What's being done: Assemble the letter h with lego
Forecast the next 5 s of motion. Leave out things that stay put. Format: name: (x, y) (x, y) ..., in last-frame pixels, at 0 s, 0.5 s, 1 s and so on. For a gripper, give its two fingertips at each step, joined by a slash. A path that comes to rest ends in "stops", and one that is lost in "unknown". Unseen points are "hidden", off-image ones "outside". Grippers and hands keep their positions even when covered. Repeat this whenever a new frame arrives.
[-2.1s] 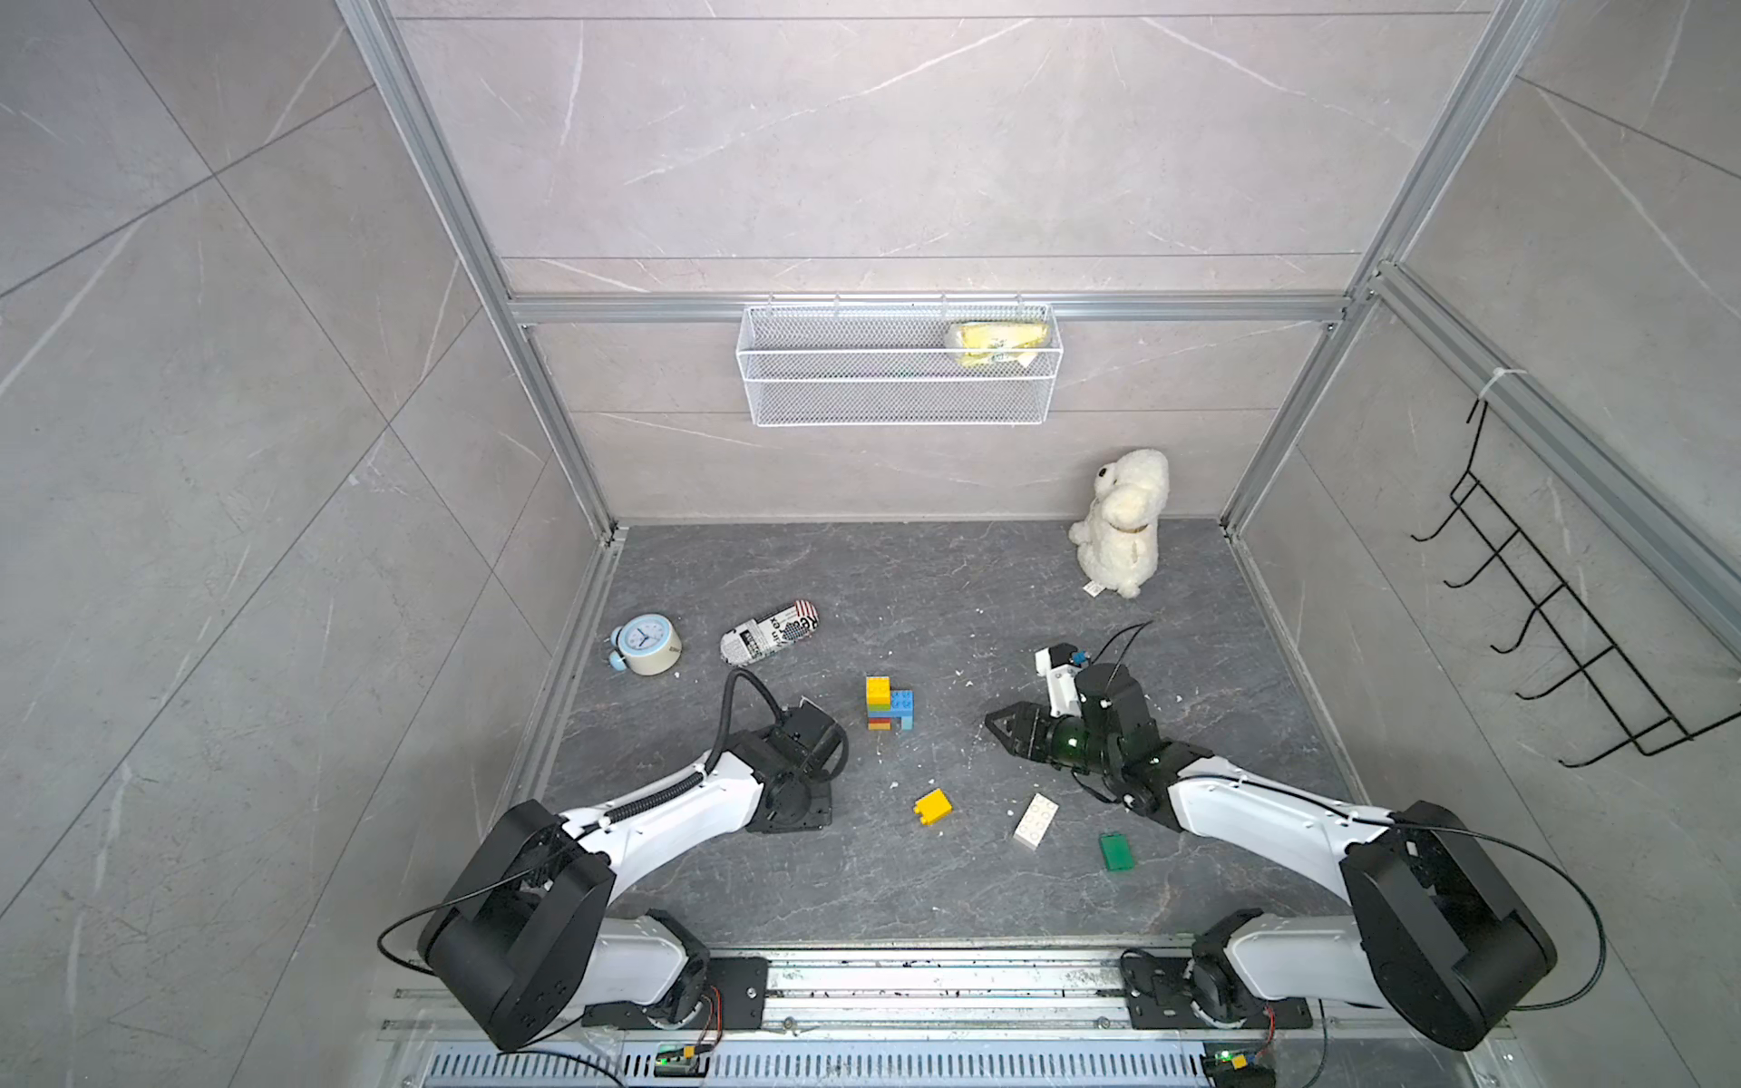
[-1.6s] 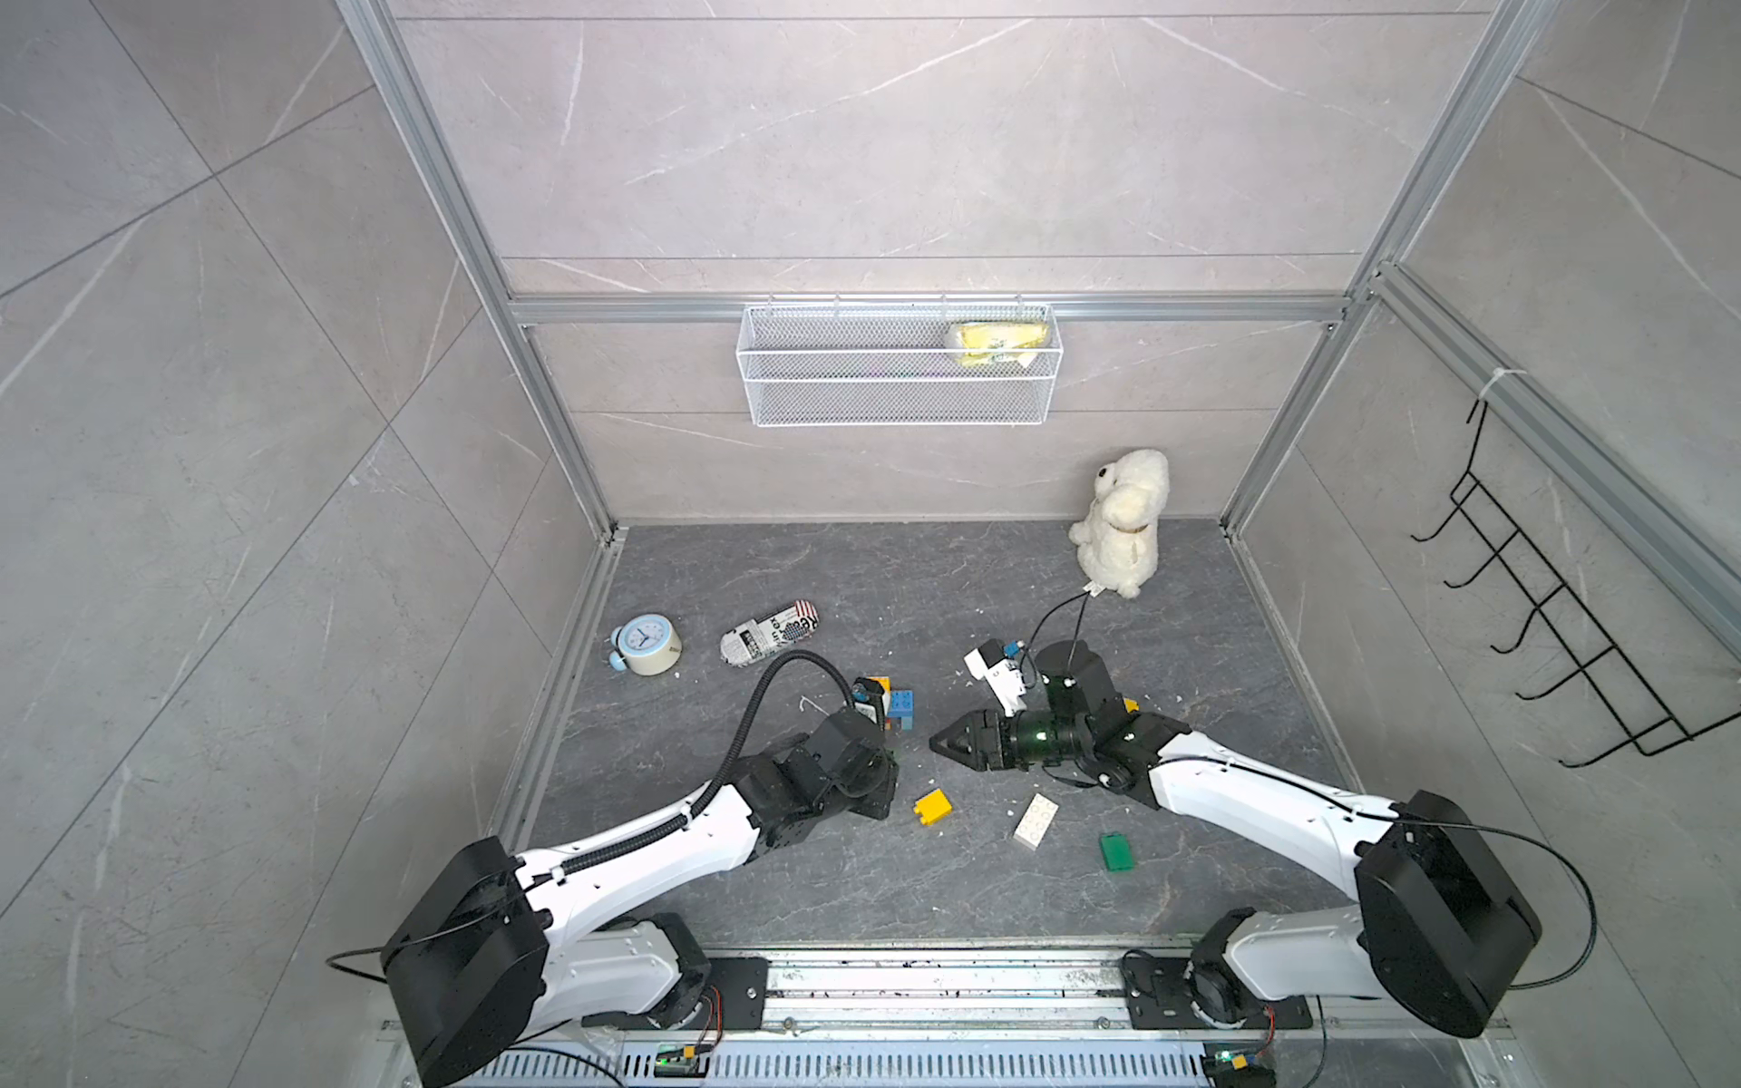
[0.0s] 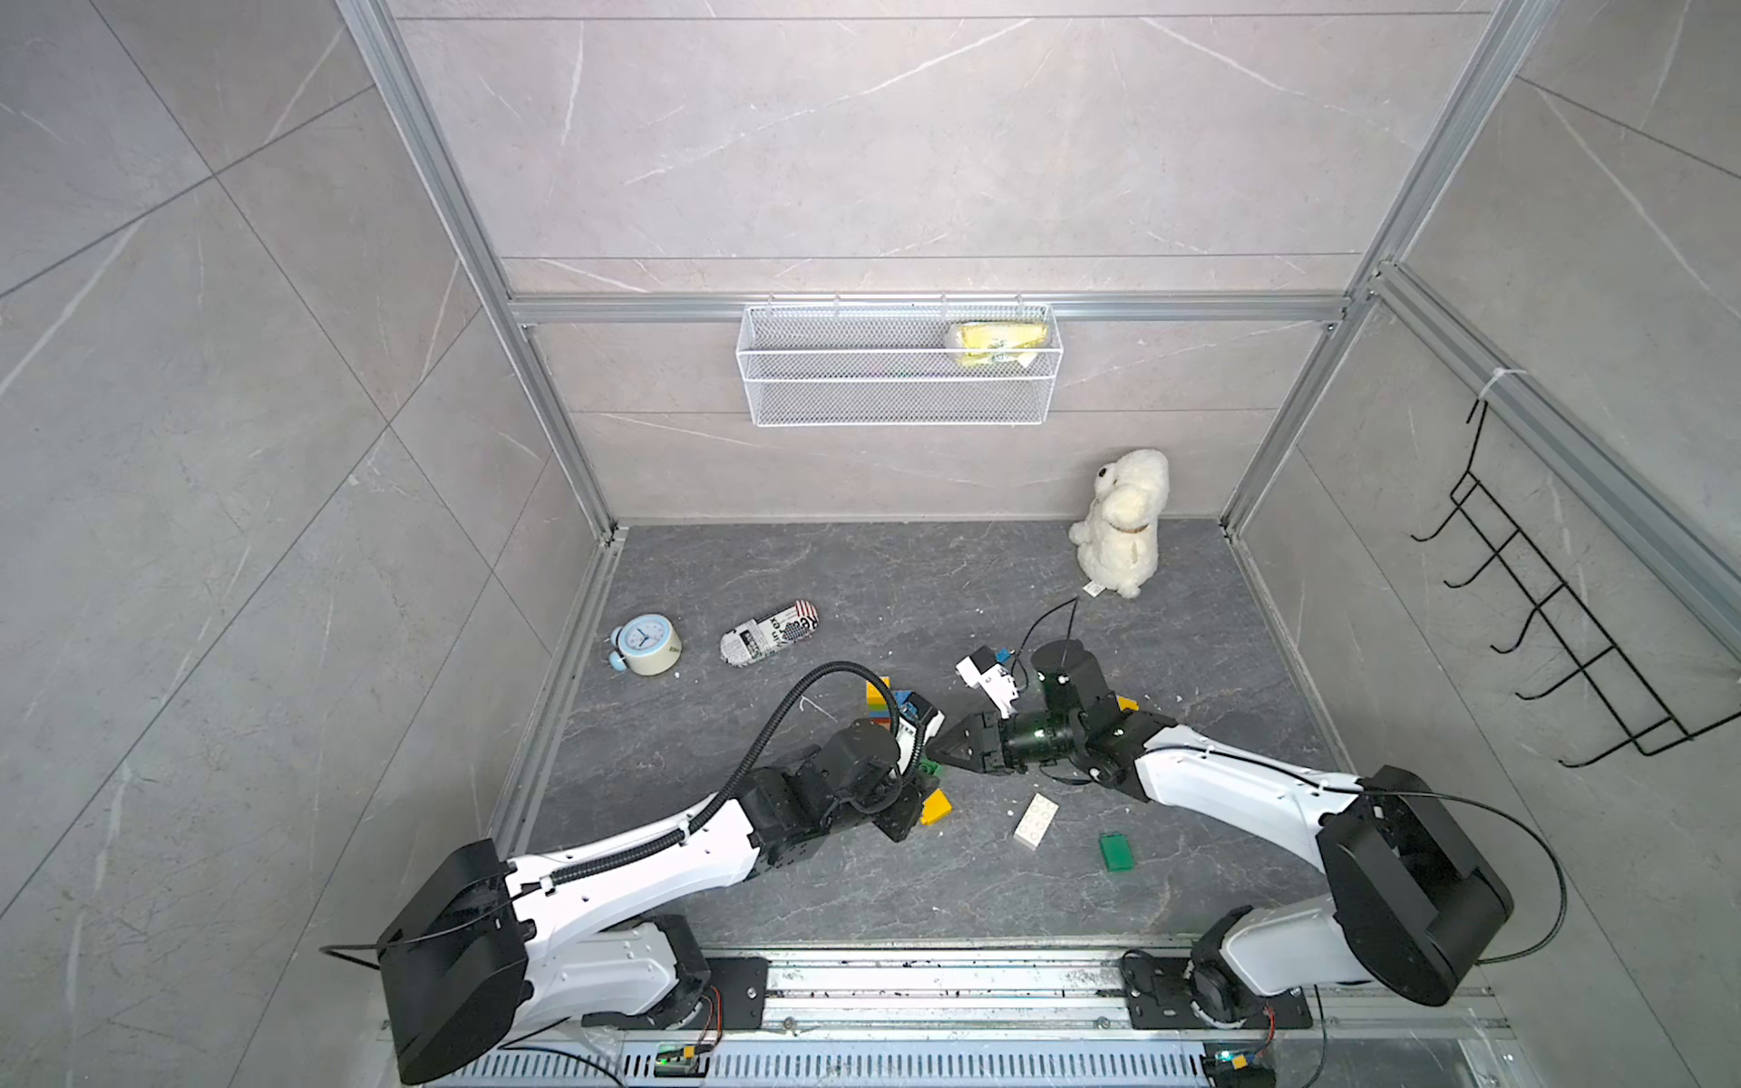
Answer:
green lego brick: (928, 770) hidden hidden (1047, 721) (1047, 721) (1047, 721) (1047, 721) (1047, 721) (1031, 728) (1001, 740) (971, 753)
robot's left gripper: (916, 768)/(934, 783) (913, 766)/(932, 781) (867, 732)/(924, 760) (790, 720)/(854, 725) (787, 723)/(850, 726) (808, 734)/(871, 743) (907, 696)/(970, 706) (1020, 690)/(1070, 685) (1025, 720)/(1059, 715) (1020, 727)/(1041, 725) (948, 748)/(982, 748)
robot's right gripper: (926, 754)/(937, 756) (918, 767)/(925, 767) (1003, 729)/(1019, 728) (1050, 716)/(1063, 710) (1032, 724)/(1059, 708) (1047, 713)/(1092, 713) (1078, 722)/(1116, 741) (1135, 722)/(1170, 752) (1134, 726)/(1166, 756) (1131, 724)/(1161, 753) (1108, 725)/(1135, 752)

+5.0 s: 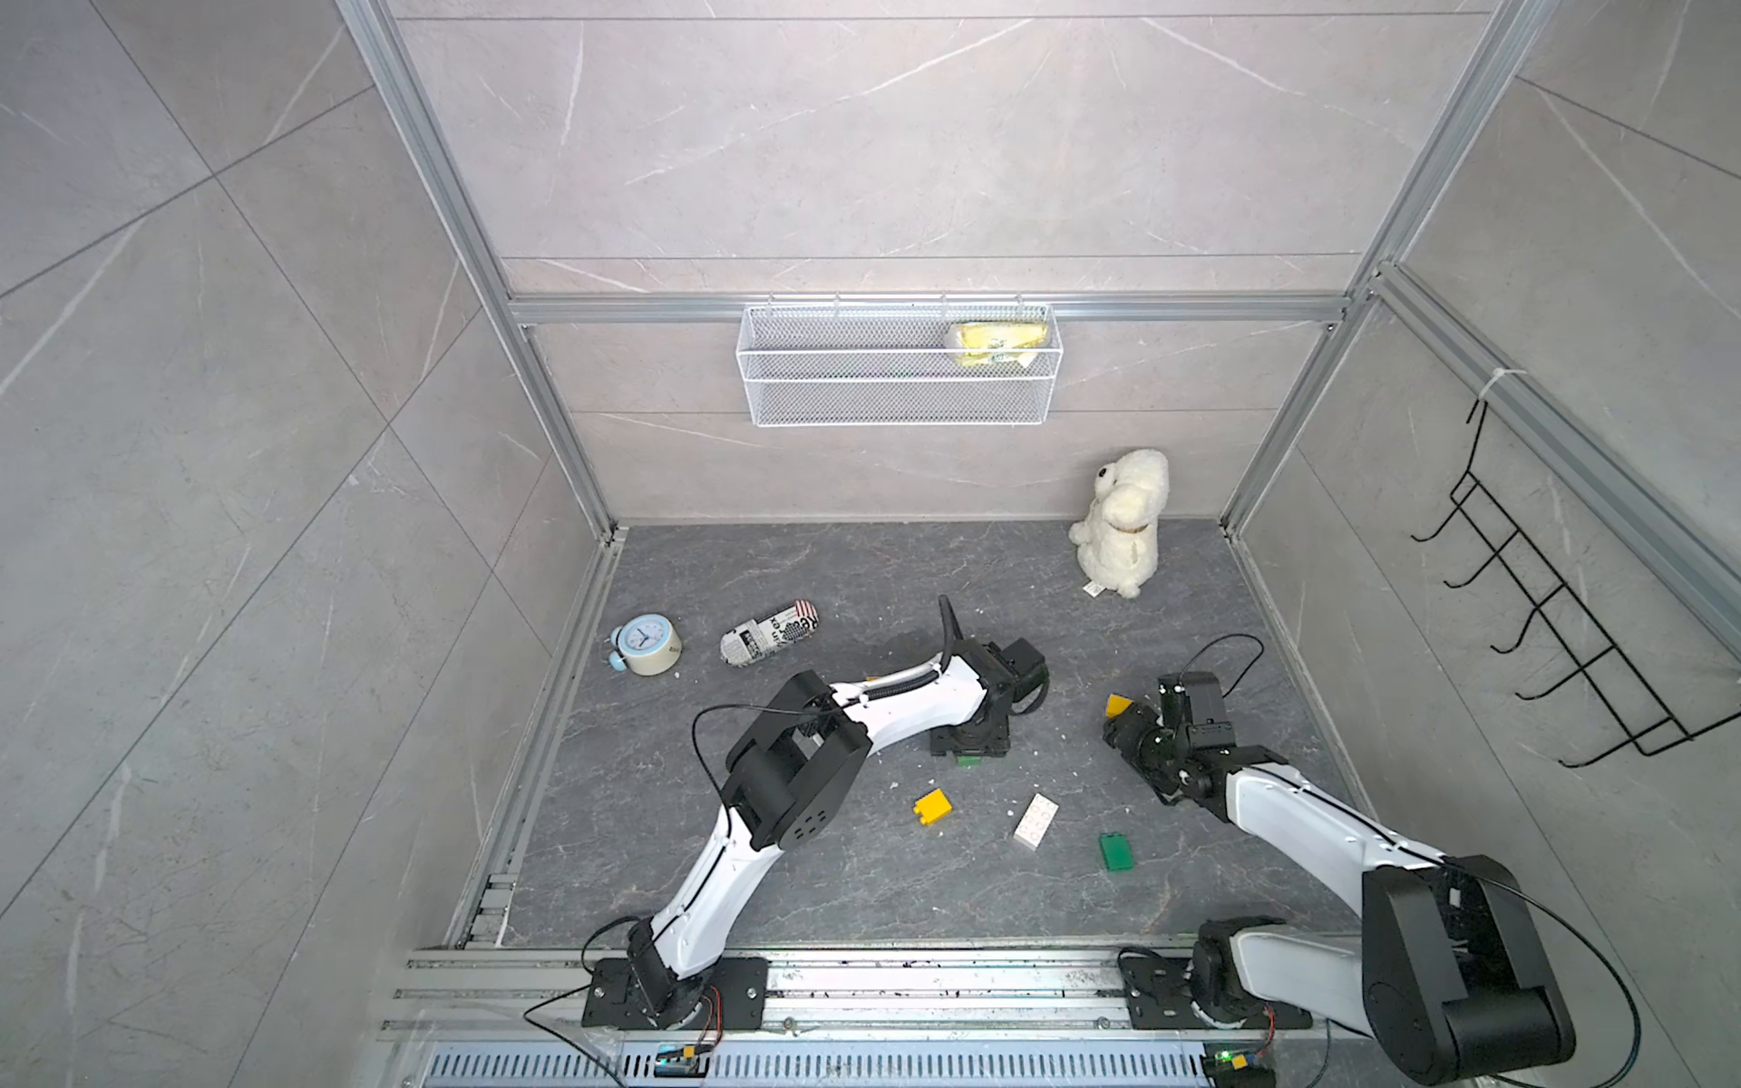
green lego brick: (969, 753) (969, 753) (969, 753) (969, 753) hidden hidden hidden (879, 685) stops
robot's left gripper: (945, 747)/(983, 747) (947, 747)/(983, 749) (951, 750)/(981, 750) (958, 751)/(980, 751) (954, 697)/(978, 696) (861, 672)/(885, 669) (863, 684)/(886, 683) (865, 679)/(888, 679) (869, 682)/(891, 681) (869, 682)/(891, 682) (850, 675)/(907, 674)
robot's right gripper: (1107, 724)/(1134, 751) (1102, 723)/(1129, 750) (1101, 724)/(1128, 750) (1100, 725)/(1125, 748) (1057, 716)/(1088, 730) (997, 723)/(1027, 726) stops

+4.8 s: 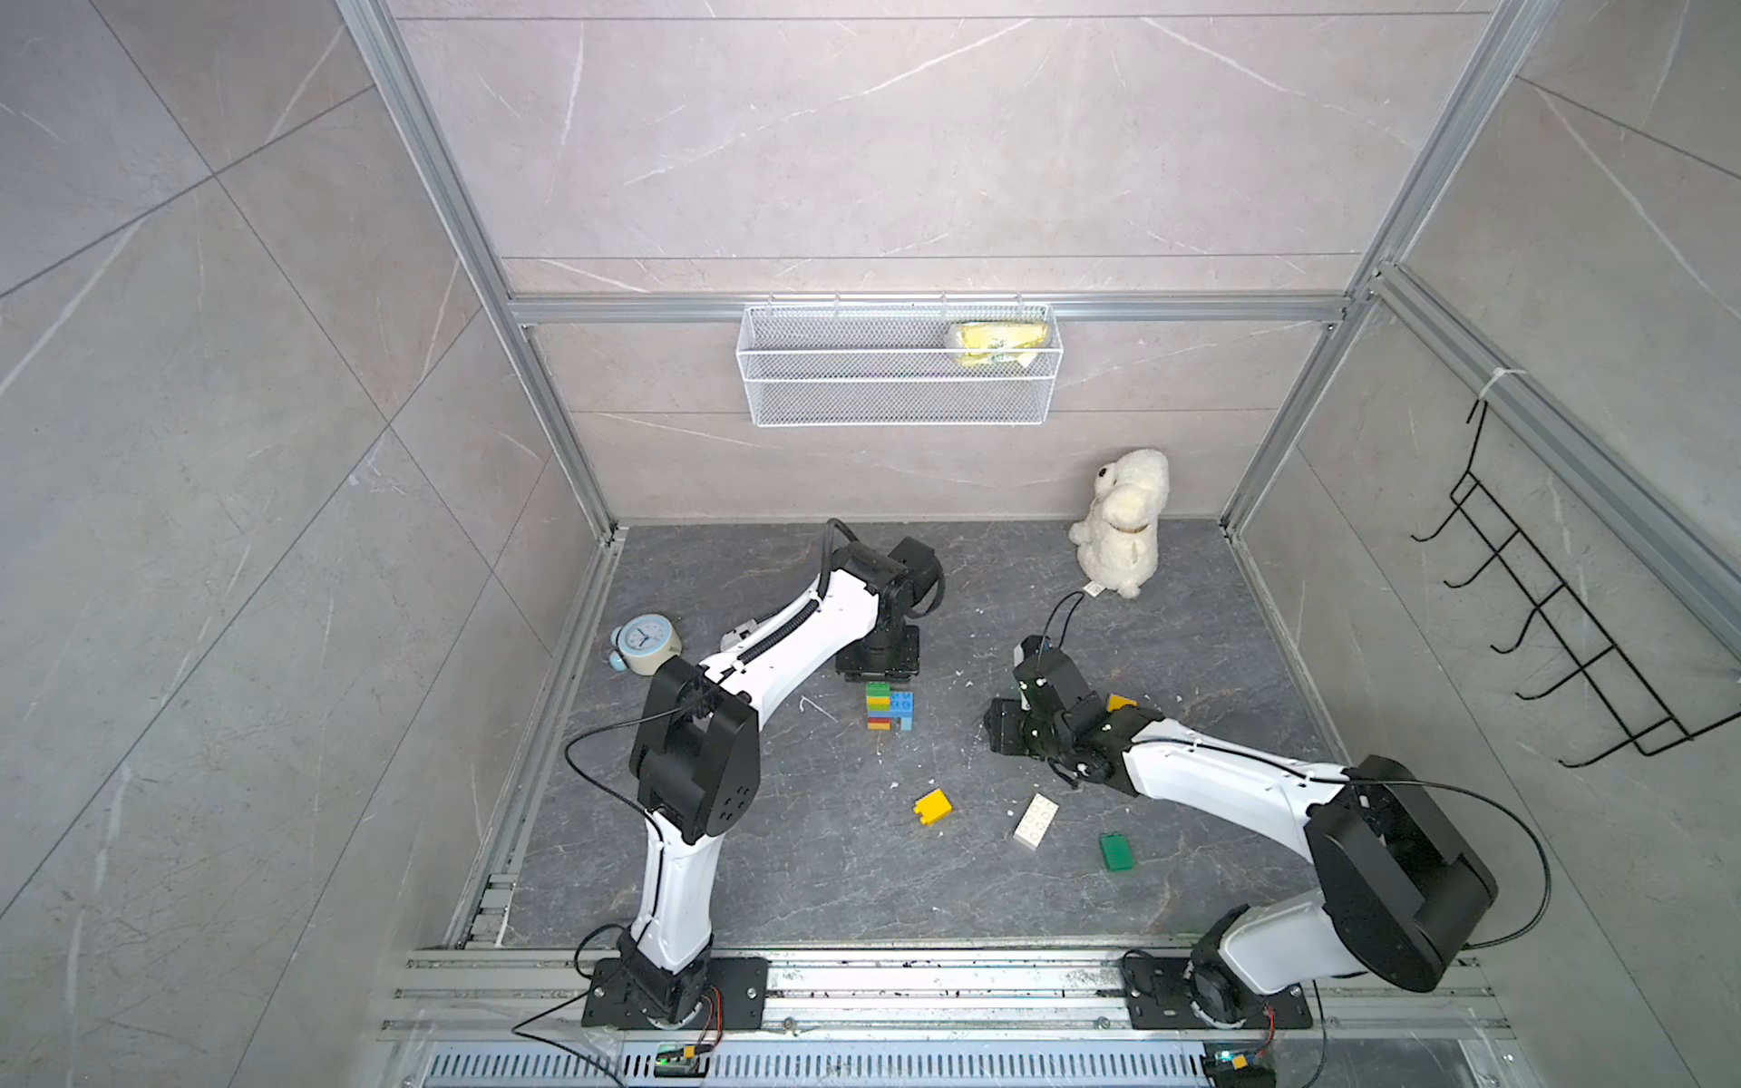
multicolored lego assembly: (887, 704) (887, 704) (887, 704) (887, 704) (884, 706) (881, 707) (881, 707) (878, 706) (860, 699) (837, 718) (830, 724)
green lego brick: (879, 685) hidden (879, 685) (879, 685) (875, 685) (873, 685) (873, 684) (871, 678) (862, 656) (831, 676) (813, 685)
robot's left gripper: (864, 680)/(892, 680) (831, 661)/(903, 654) (754, 749)/(823, 740) (741, 715)/(810, 704) (741, 718)/(810, 706) (744, 717)/(813, 706) (746, 717)/(815, 707) (748, 718)/(817, 708) (745, 723)/(815, 712) stops
robot's right gripper: (985, 719)/(1021, 720) (988, 720)/(1039, 720) (931, 732)/(968, 698) (887, 715)/(905, 679) (883, 723)/(896, 691) (887, 729)/(909, 694) (882, 729)/(901, 698) (882, 727)/(894, 707) (863, 708)/(873, 700) (831, 718)/(844, 721) (824, 712)/(845, 721)

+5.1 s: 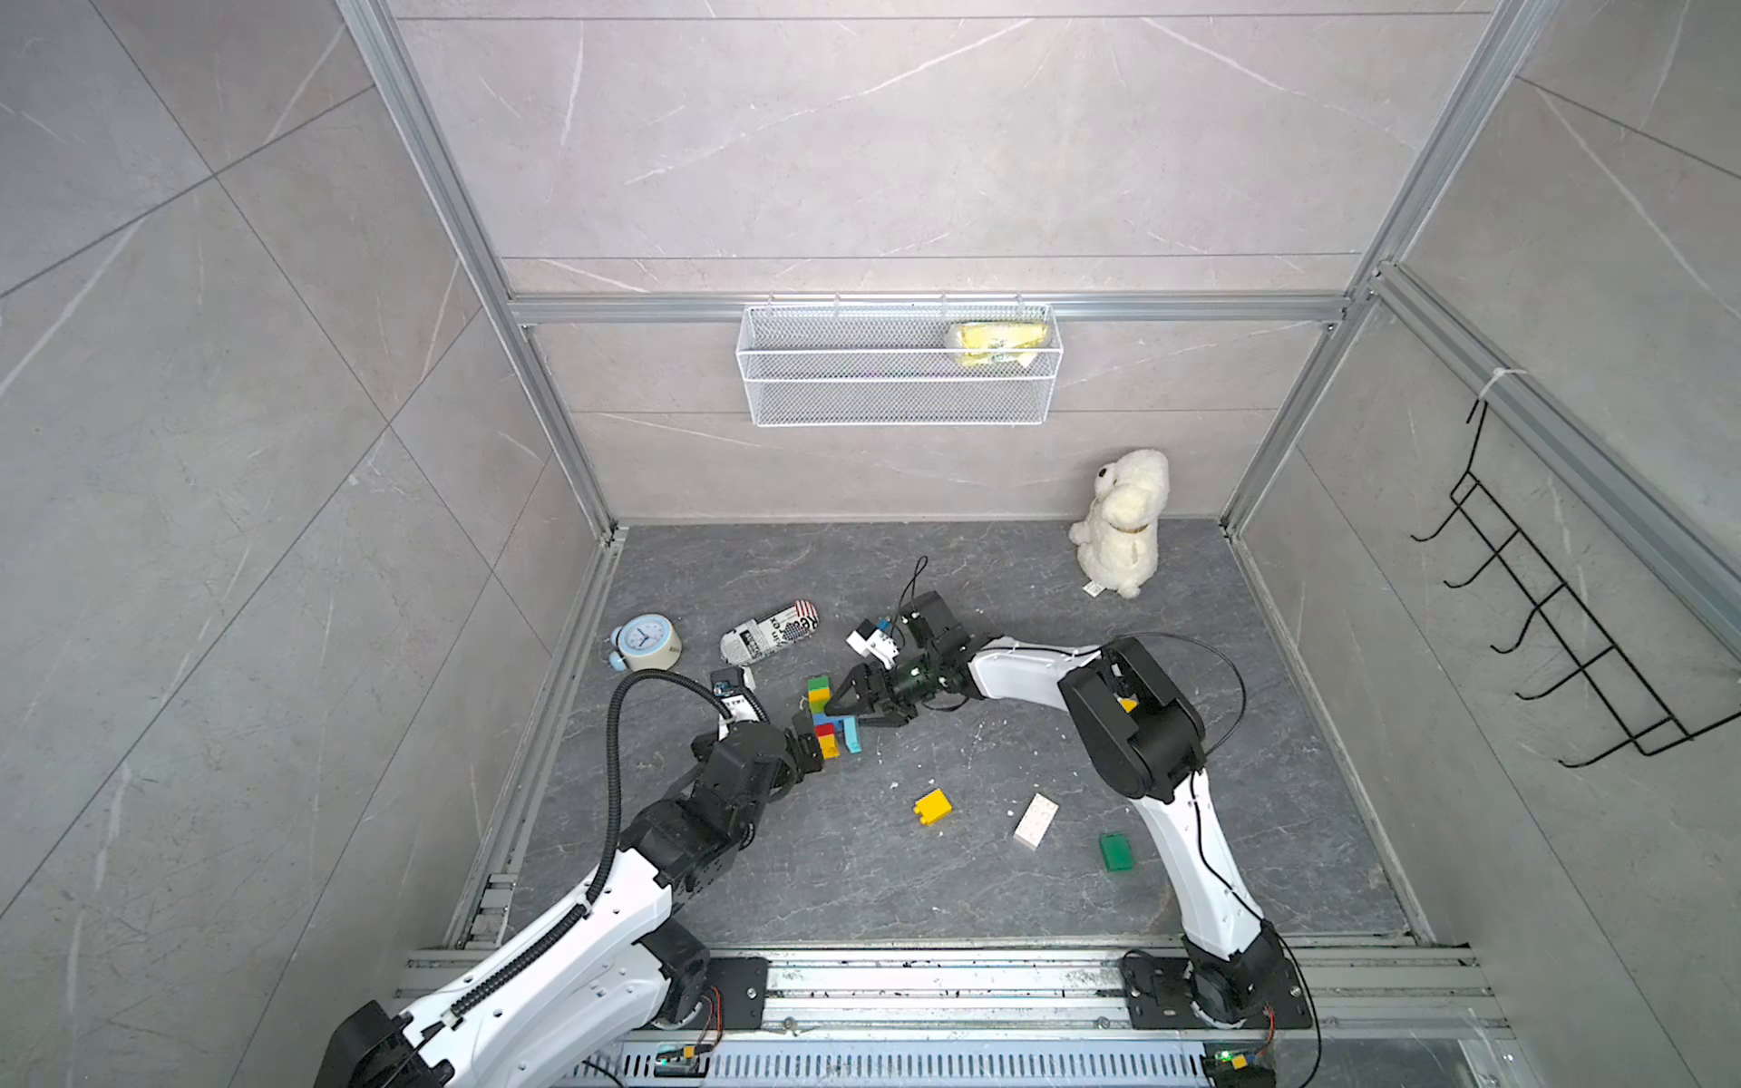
yellow lego brick: (1121, 707) hidden hidden hidden (1121, 707) hidden hidden hidden (1080, 699) (1080, 699) hidden
robot's left gripper: (737, 728)/(807, 713) (726, 729)/(797, 711) (737, 735)/(807, 720) (790, 733)/(856, 728) stops
robot's right gripper: (826, 713)/(849, 722) (832, 708)/(880, 707) (965, 688)/(1029, 691) (1094, 703)/(1162, 729) (1089, 697)/(1147, 721) (1087, 704)/(1119, 714) (1009, 730)/(1049, 729) (1072, 669)/(1122, 684) (1062, 683)/(1106, 695) (1059, 693)/(1082, 696) (959, 734)/(976, 724)

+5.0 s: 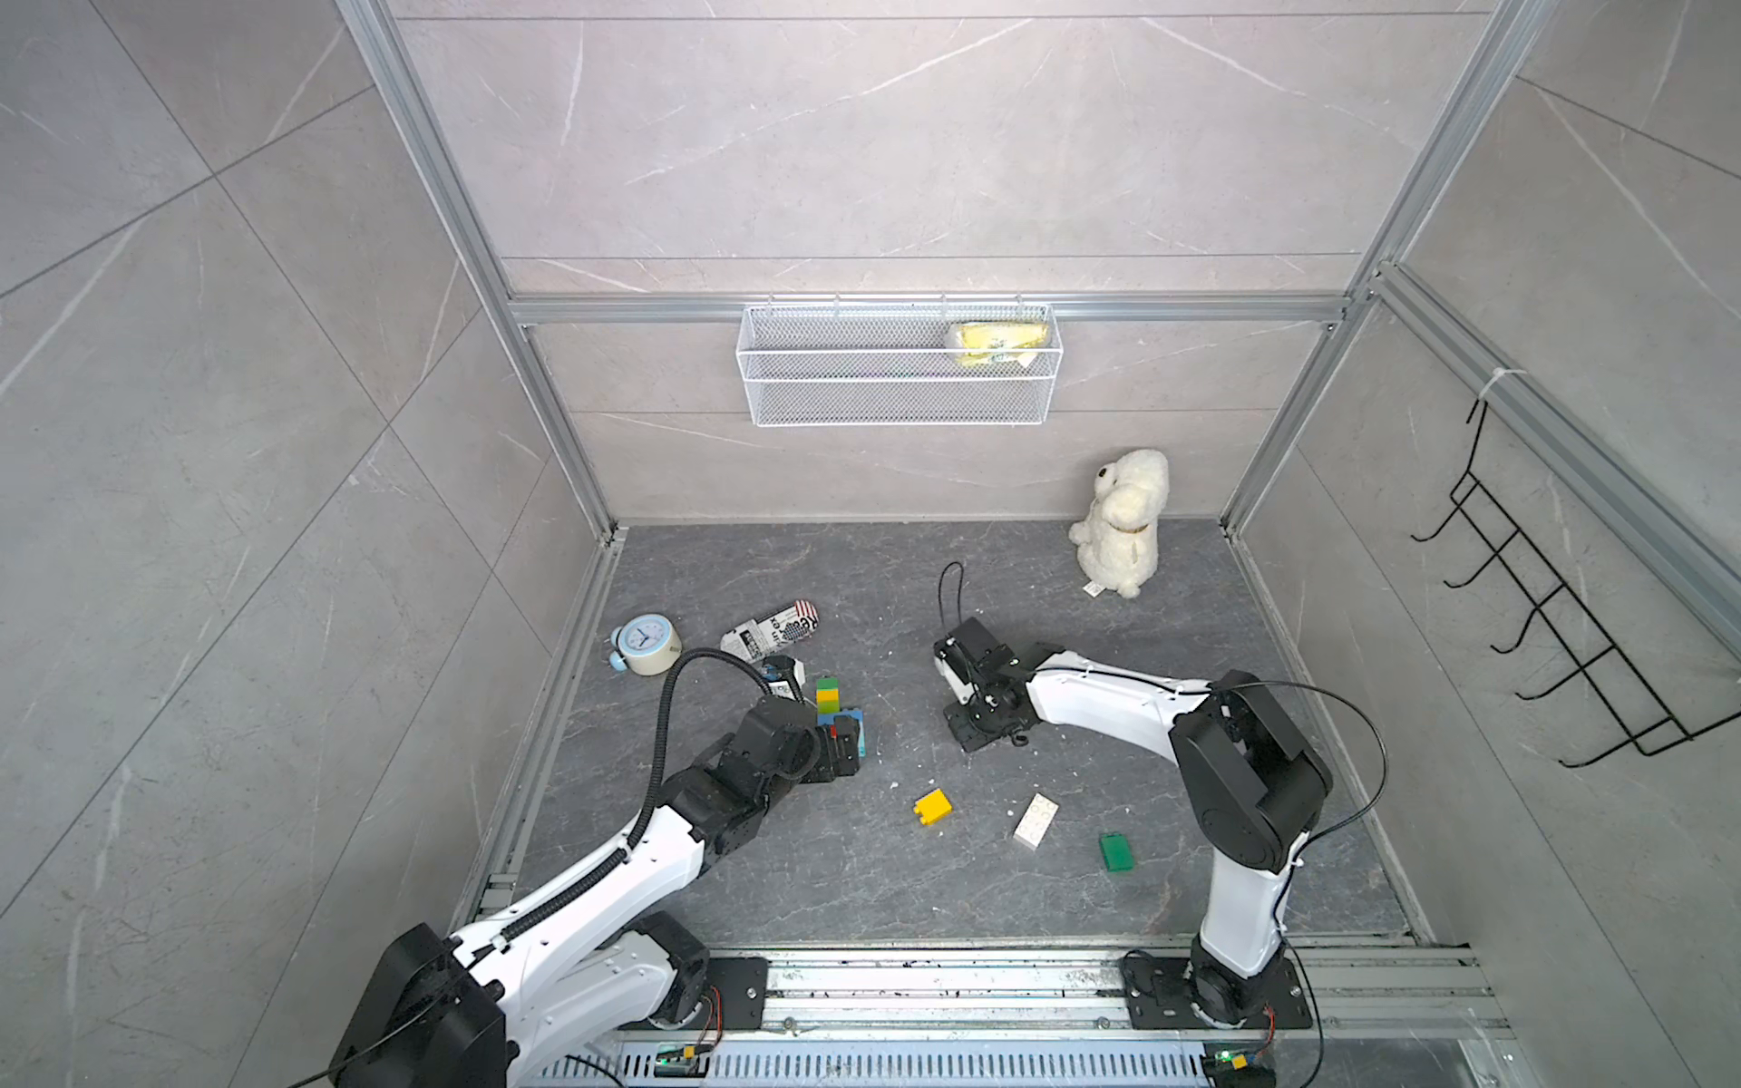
yellow lego brick: hidden hidden hidden hidden hidden (936, 753) (936, 747) (953, 721) (979, 709) (998, 716) hidden
robot's left gripper: (790, 730)/(855, 725) (787, 728)/(853, 725) (905, 726)/(966, 755) (908, 733)/(962, 759) (919, 739)/(956, 756) (930, 748)/(960, 757) (930, 747)/(958, 746) (947, 712)/(968, 695) (971, 710)/(988, 690) (990, 720)/(1007, 700) (925, 715)/(976, 682)
robot's right gripper: (963, 731)/(980, 721) (917, 763)/(953, 730) (1021, 716)/(1076, 721) (1023, 709)/(1067, 724) (1023, 709)/(1065, 725) (1014, 720)/(1054, 735) (998, 715)/(1031, 727) (974, 713)/(989, 717) (974, 714)/(990, 718) (984, 712)/(991, 713) (1007, 709)/(1017, 710)

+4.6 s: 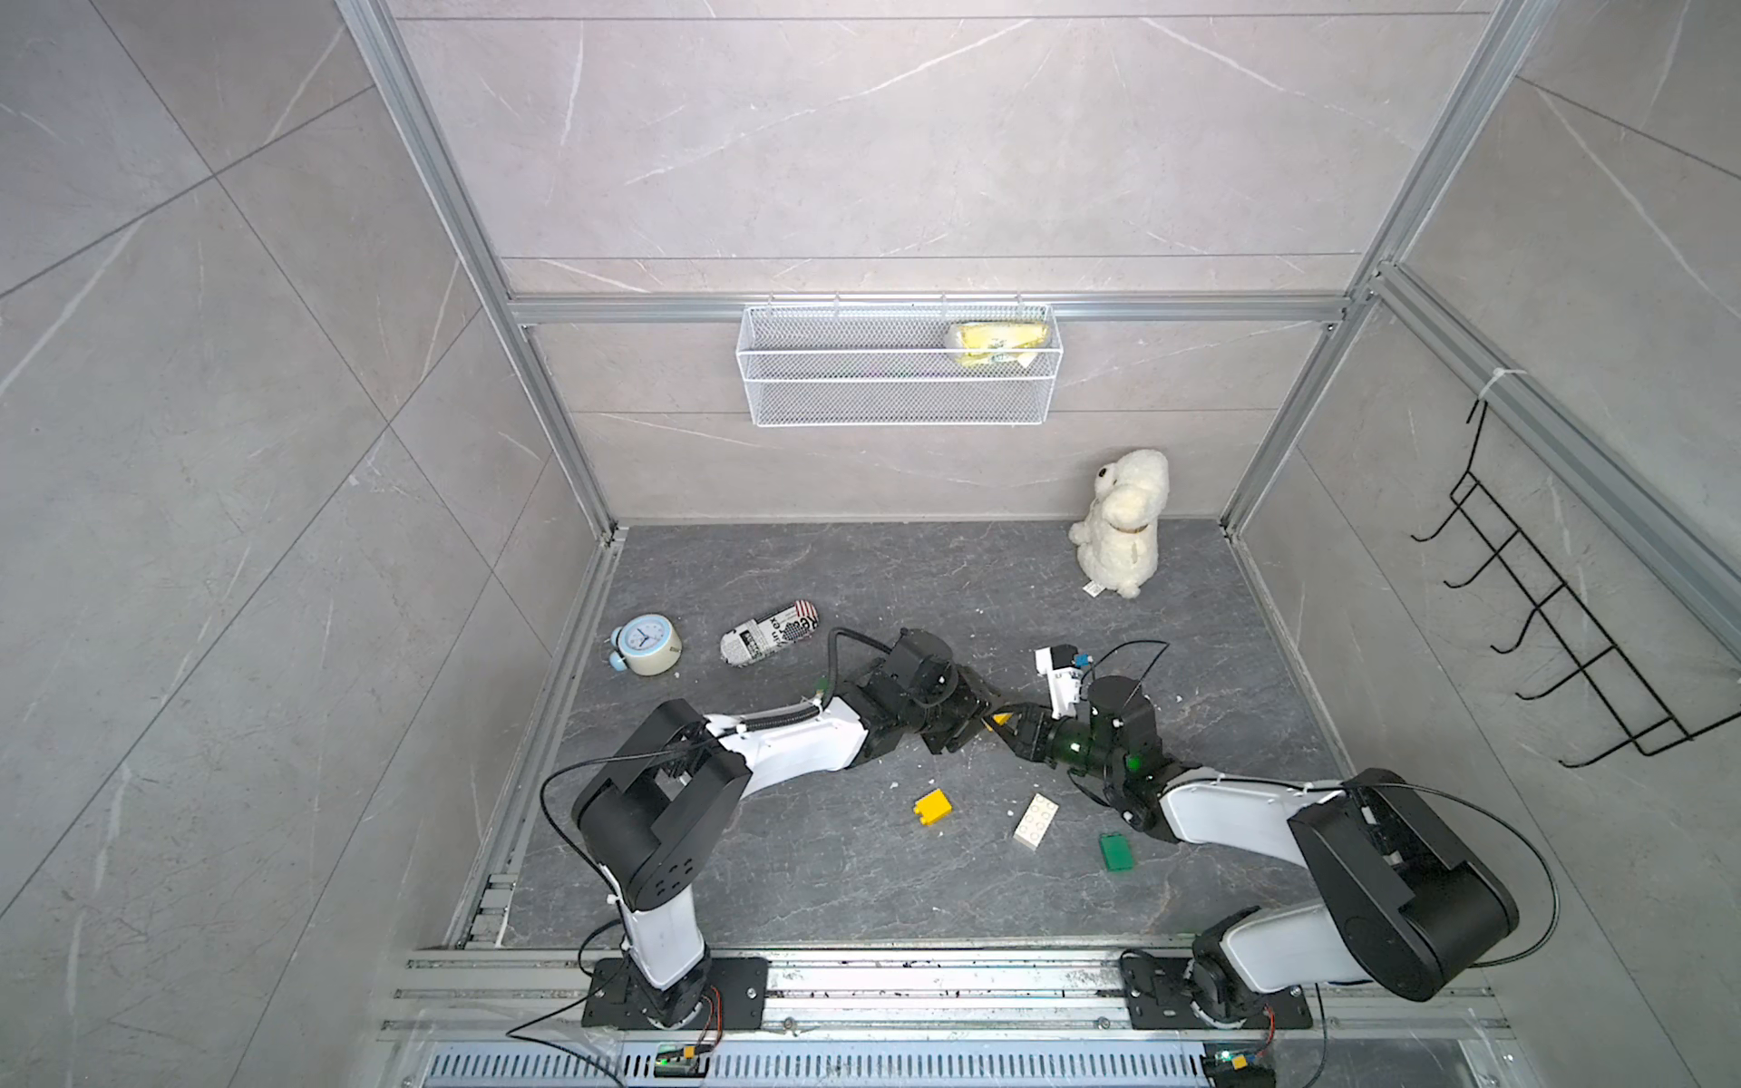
yellow lego brick: (933, 805) (933, 805) (933, 805) (933, 805) (933, 805) hidden hidden hidden hidden (968, 771) (987, 768)
robot's left gripper: (987, 724)/(1008, 699) (906, 707)/(961, 680) (854, 749)/(911, 732) (861, 737)/(917, 722) (839, 728)/(897, 714) (794, 723)/(853, 703) (793, 723)/(850, 702) (793, 723)/(851, 702) (814, 733)/(872, 717) (887, 741)/(941, 767) (947, 747)/(987, 790)
robot's right gripper: (986, 713)/(992, 714) (1005, 712)/(1015, 713) (999, 723)/(1018, 722) (982, 722)/(1033, 720) (969, 774)/(1016, 764) (916, 842)/(969, 819) (905, 821)/(956, 801) (913, 816)/(945, 804) (924, 793)/(946, 802) (966, 746)/(977, 763) (982, 760)/(990, 779)

